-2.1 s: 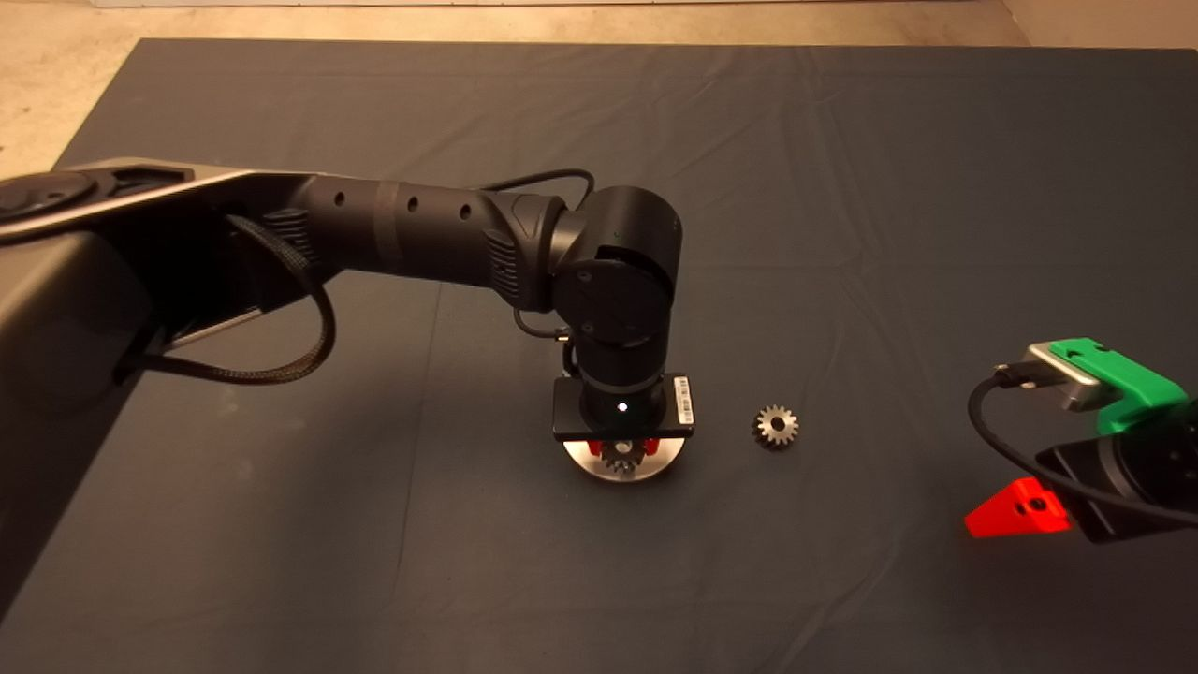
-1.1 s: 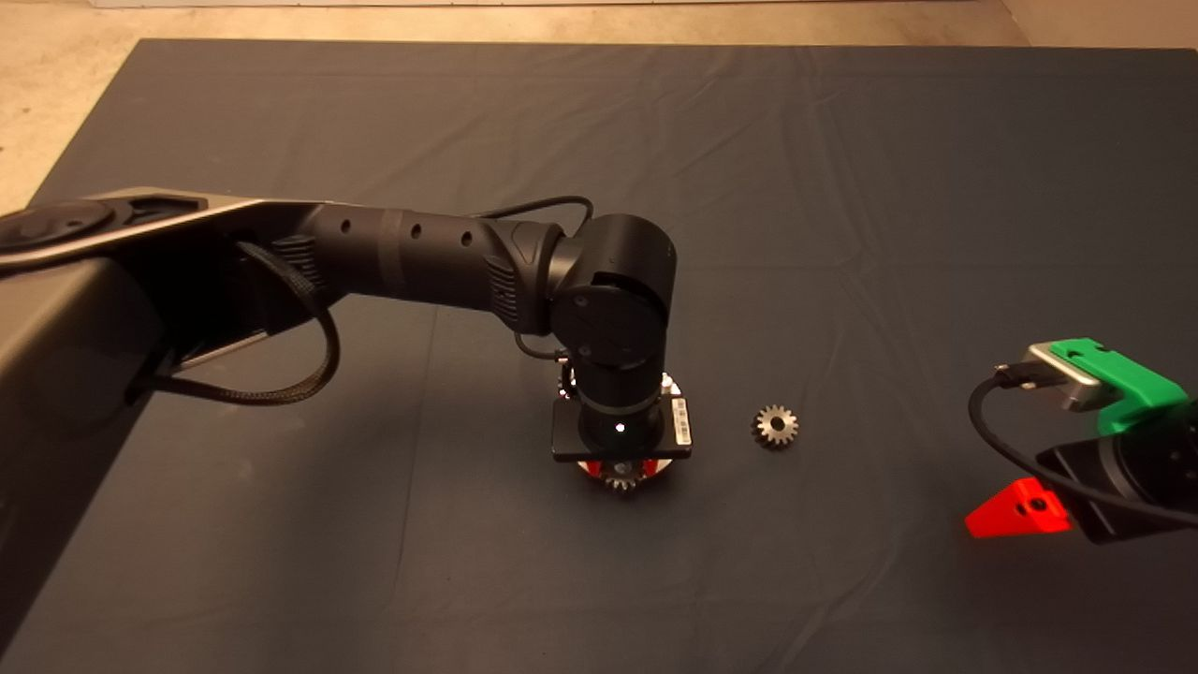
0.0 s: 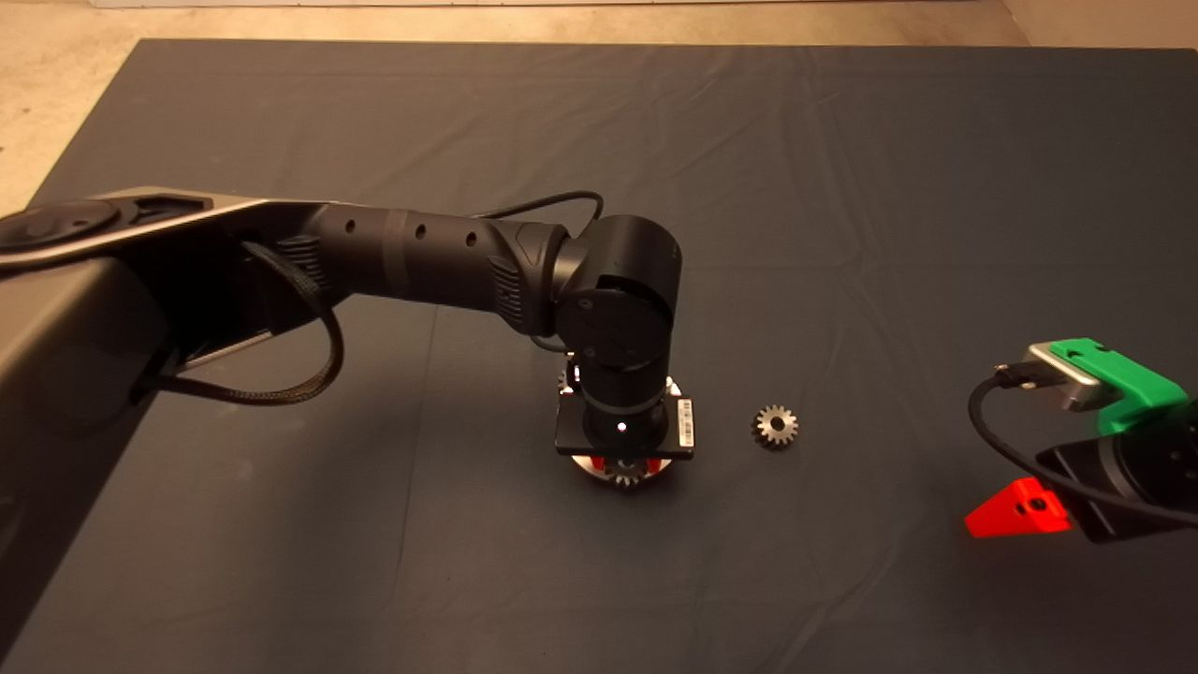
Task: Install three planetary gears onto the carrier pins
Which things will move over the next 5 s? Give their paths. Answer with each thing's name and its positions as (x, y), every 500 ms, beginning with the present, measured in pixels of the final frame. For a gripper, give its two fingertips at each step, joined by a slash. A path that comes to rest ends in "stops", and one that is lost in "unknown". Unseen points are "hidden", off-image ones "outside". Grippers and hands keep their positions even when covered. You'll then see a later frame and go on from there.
robot's left gripper: (614, 471)/(647, 470) (615, 463)/(647, 463) (616, 467)/(647, 467) (613, 465)/(649, 466) (607, 465)/(653, 466) (574, 474)/(636, 480) (428, 567)/(509, 578) (365, 623)/(459, 639) (357, 627)/(452, 642) stops
robot's right gripper: (982, 527)/(1093, 510) (981, 527)/(1093, 510) (981, 527)/(1093, 510) (981, 528)/(1093, 510) (982, 528)/(1093, 510) (972, 528)/(1072, 496) (905, 466)/(968, 416) (862, 485)/(887, 411) (840, 472)/(845, 391) (822, 450)/(824, 371) (819, 460)/(815, 377)

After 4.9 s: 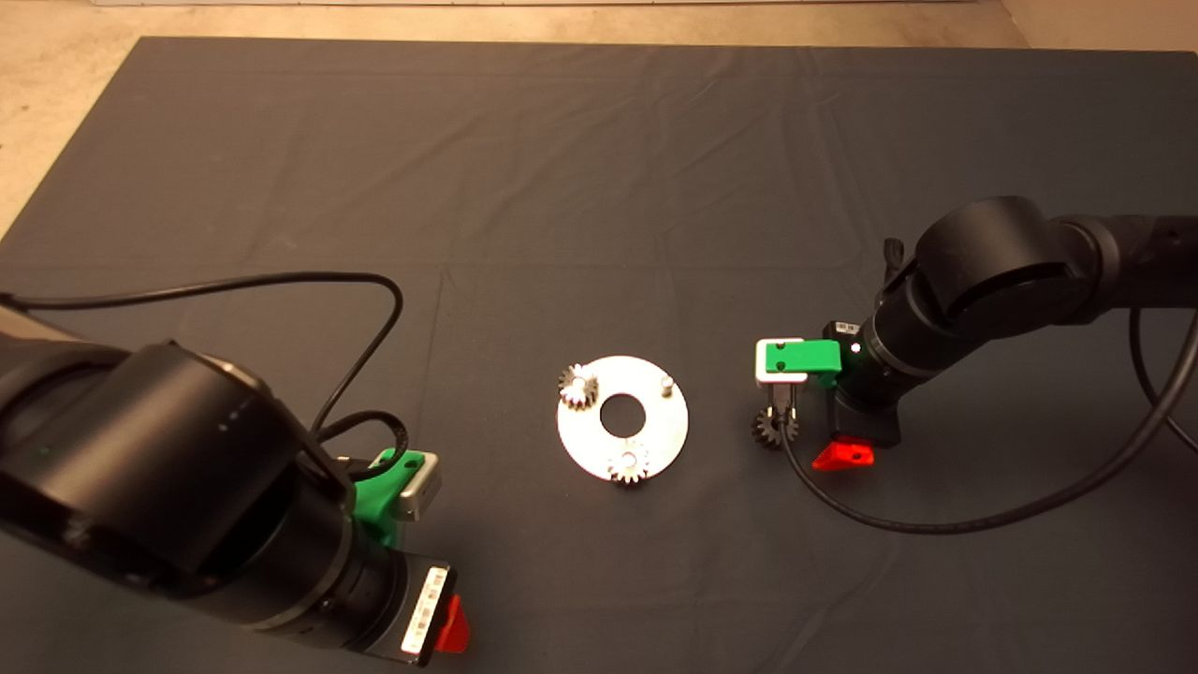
robot's right gripper: (820, 457)/(817, 375) (809, 477)/(800, 391) (790, 474)/(783, 389) (781, 463)/(778, 384) (777, 460)/(775, 390) (776, 453)/(775, 393) (771, 447)/(771, 395) (766, 446)/(765, 402) stops

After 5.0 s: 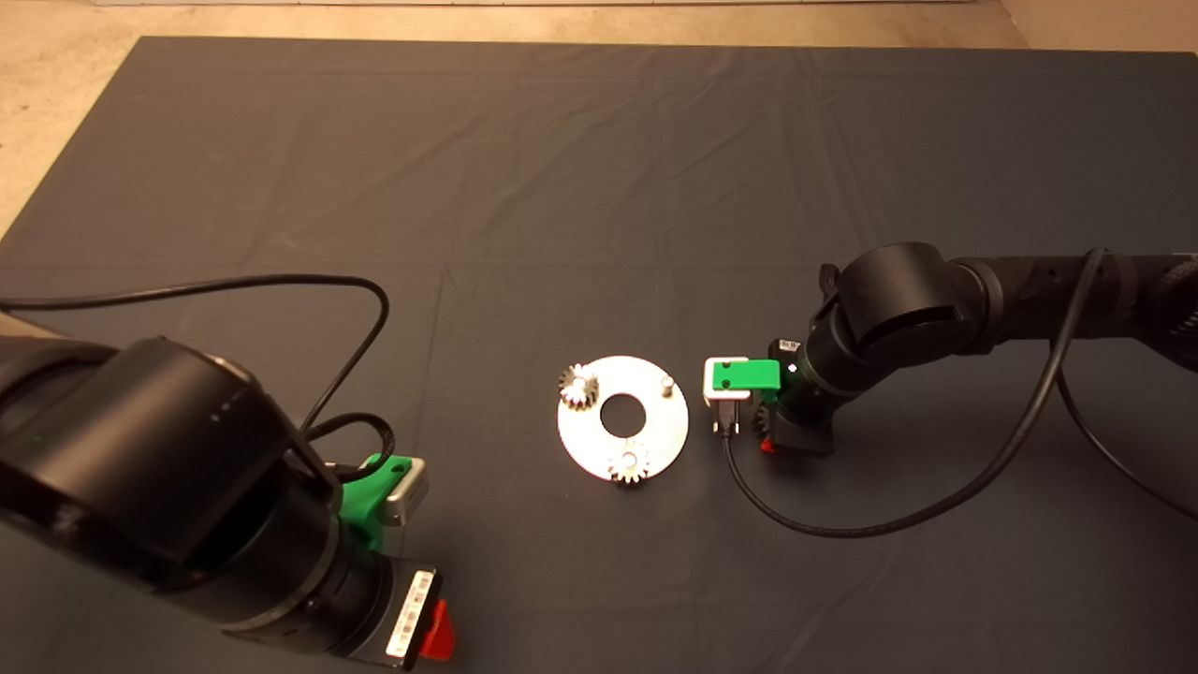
small steel gear: (775, 423) (770, 416) (746, 393) (721, 380) (696, 368) (685, 362) (677, 361) (670, 375) stops
robot's left gripper: (337, 641)/(434, 653) (332, 648)/(430, 661) (331, 647)/(430, 656) (330, 649)/(430, 658) (325, 659)/(426, 666) (324, 660)/(426, 666) (323, 661)/(426, 667) (320, 661)/(429, 668) (321, 663)/(430, 671) (319, 667)/outside (318, 670)/outside
robot's right gripper: (768, 440)/(768, 407) (770, 434)/(771, 402) (748, 409)/(758, 381) (711, 370)/(727, 344) (687, 380)/(706, 355) (681, 374)/(701, 351) (669, 370)/(690, 348) (658, 383)/(679, 361) stops

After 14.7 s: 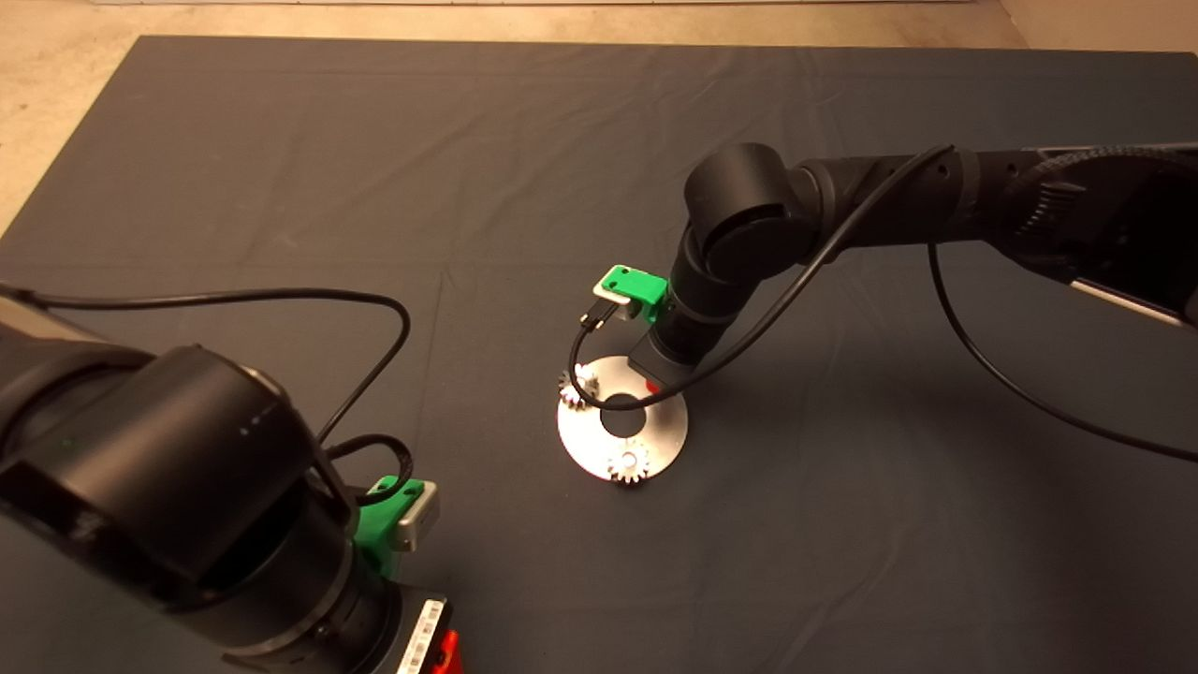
robot's right gripper: (654, 383)/(673, 360) (654, 379)/(672, 356) (652, 378)/(670, 355) (650, 380)/(668, 357) (651, 386)/(669, 363) (652, 389)/(670, 366) (651, 393)/(670, 370) (651, 394)/(670, 370) (650, 396)/(672, 368) (646, 402)/(672, 368) (701, 433)/(740, 397)

